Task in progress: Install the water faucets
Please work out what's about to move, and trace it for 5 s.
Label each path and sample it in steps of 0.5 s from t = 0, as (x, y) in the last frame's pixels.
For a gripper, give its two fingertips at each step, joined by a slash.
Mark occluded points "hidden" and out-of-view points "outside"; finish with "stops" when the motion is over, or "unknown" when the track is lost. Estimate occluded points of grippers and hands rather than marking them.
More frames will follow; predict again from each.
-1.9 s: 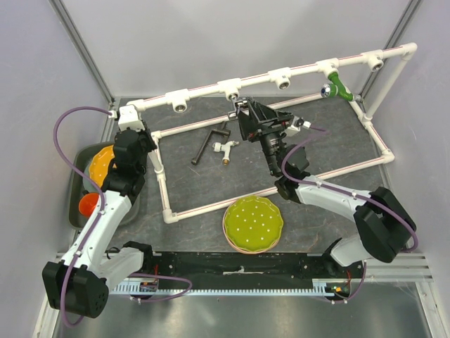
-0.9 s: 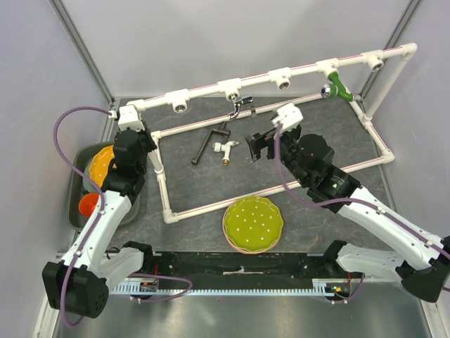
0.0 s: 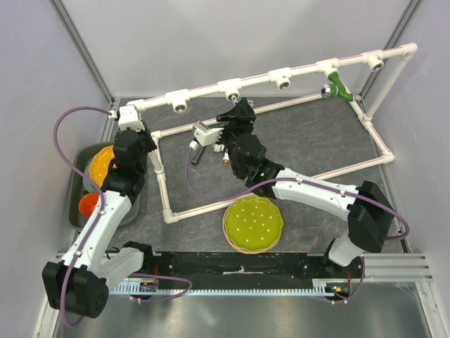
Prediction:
robot's right gripper: (237, 111)/(242, 98) (236, 105)/(241, 100) (229, 105)/(234, 106) (231, 95)/(227, 100) (254, 102)/(242, 114) (244, 104)/(263, 104) (240, 129)/(263, 108) (236, 117)/(242, 101) (239, 104)/(241, 101) (236, 105)/(239, 105) (237, 102)/(235, 105)

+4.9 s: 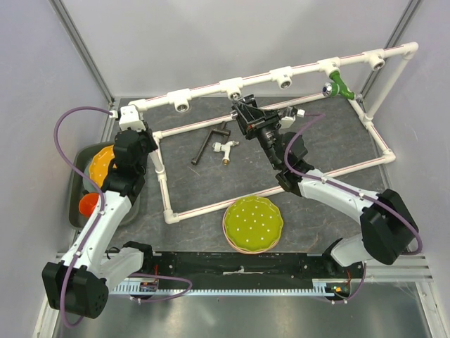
robot's right gripper: (236, 102)/(235, 105) (262, 97)/(253, 109) (251, 111)/(274, 108) (237, 130)/(255, 105) (241, 110)/(248, 93) (238, 108)/(242, 103) (229, 108)/(236, 108) (225, 100)/(229, 106) (246, 97)/(243, 106) (245, 109)/(271, 104) (238, 132)/(251, 108)

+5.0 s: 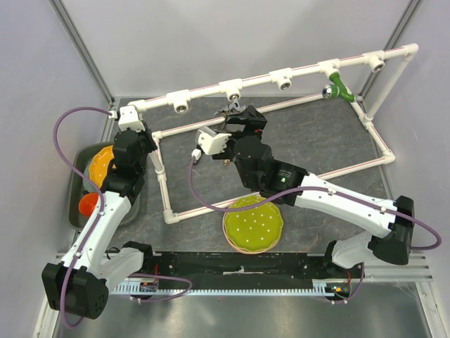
robot's right gripper: (239, 129)/(249, 106) (240, 113)/(239, 96) (242, 103)/(242, 96) (239, 105)/(248, 98) (235, 108)/(247, 103) (234, 120)/(253, 97) (238, 115)/(239, 94) (236, 105)/(234, 94) (236, 105)/(235, 94) (234, 108)/(236, 95) (232, 110)/(236, 96)

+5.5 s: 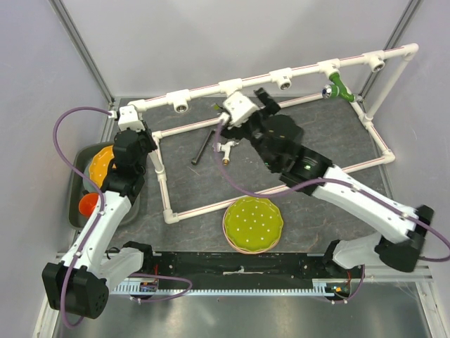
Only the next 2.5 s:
robot's left gripper: (145, 130)/(150, 129) (145, 130)/(150, 129) (129, 125)/(146, 121) (119, 137)/(144, 135) (127, 163)/(153, 168) (120, 164)/(146, 166)
robot's right gripper: (229, 114)/(253, 92) (264, 122)/(295, 106) (315, 139)/(349, 133) (338, 160)/(369, 157) (336, 165)/(368, 163) (340, 165)/(372, 165)

